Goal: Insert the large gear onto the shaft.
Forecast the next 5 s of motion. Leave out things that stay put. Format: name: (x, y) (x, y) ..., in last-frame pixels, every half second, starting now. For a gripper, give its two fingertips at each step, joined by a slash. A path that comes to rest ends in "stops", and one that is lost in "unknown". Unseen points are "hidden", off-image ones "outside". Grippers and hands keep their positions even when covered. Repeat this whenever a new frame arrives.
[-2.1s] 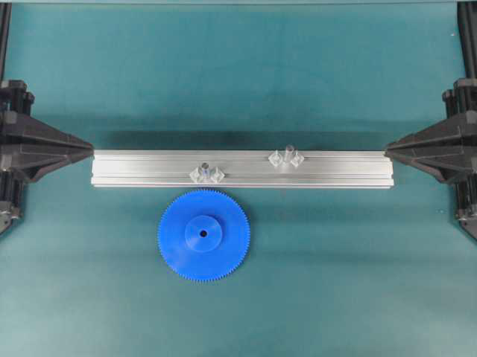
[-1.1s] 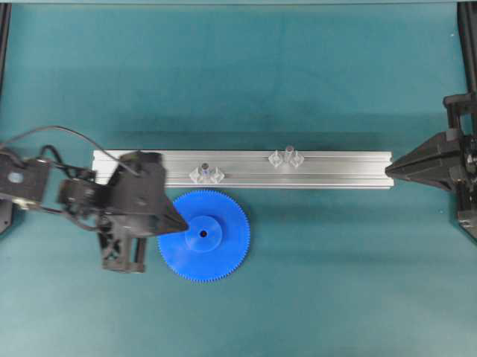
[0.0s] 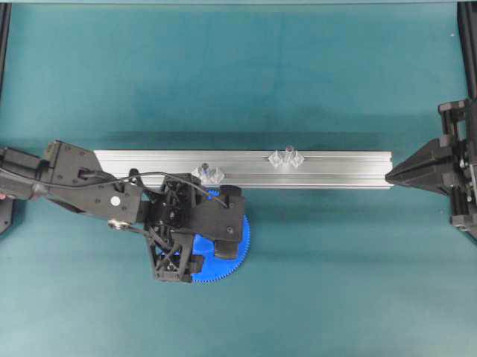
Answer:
large blue gear: (203, 235) (203, 235) (203, 235) (203, 235) (203, 236) (203, 237) (195, 241) (197, 245) (234, 218) (273, 166) (290, 154)
robot's left gripper: (213, 216)/(207, 264) (215, 211)/(210, 257) (215, 210)/(211, 256) (210, 214)/(206, 260) (203, 214)/(198, 261) (201, 220)/(194, 266) (202, 223)/(196, 263) (215, 227)/(206, 268) (247, 204)/(235, 247) (285, 145)/(274, 190) (310, 134)/(298, 177)
robot's right gripper: (390, 181)/(389, 174) (390, 181)/(389, 174) (390, 181)/(390, 175) (390, 182)/(389, 176) (390, 183)/(389, 176) (390, 183)/(389, 176) (391, 184)/(390, 177) (392, 183)/(391, 177) (396, 182)/(396, 176) (400, 182)/(400, 175) (404, 178)/(404, 172)

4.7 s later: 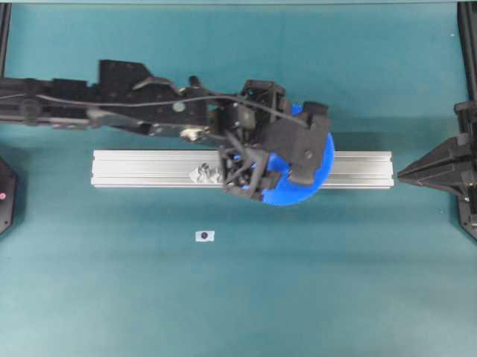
large blue gear: (283, 154) (294, 154) (294, 150) (292, 149) (291, 149) (289, 149) (290, 149) (288, 150) (284, 150) (288, 150) (290, 149)
robot's left gripper: (295, 135)/(284, 179) (309, 137)/(298, 179) (311, 125)/(301, 167) (308, 122)/(299, 163) (305, 121)/(298, 163) (302, 121)/(297, 165) (287, 127)/(284, 169) (278, 129)/(274, 171) (297, 131)/(292, 174) (295, 134)/(288, 176) (287, 132)/(280, 174)

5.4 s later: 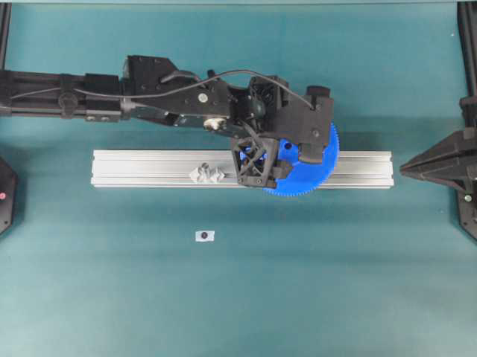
robot's left gripper: (285, 129)/(279, 171) (289, 126)/(282, 168) (293, 133)/(285, 175) (300, 132)/(292, 175) (303, 130)/(294, 175) (312, 130)/(302, 178) (313, 124)/(305, 167) (311, 132)/(310, 135) (296, 143)/(296, 145) (294, 139)/(293, 141) (299, 140)/(298, 142)

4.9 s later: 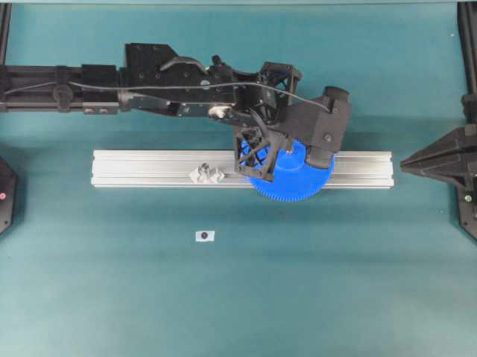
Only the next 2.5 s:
robot's left gripper: (299, 139)/(298, 142) (285, 141)/(284, 143) (246, 133)/(246, 136) (220, 152)/(219, 155) (226, 158)/(226, 160) (223, 161)/(223, 163)

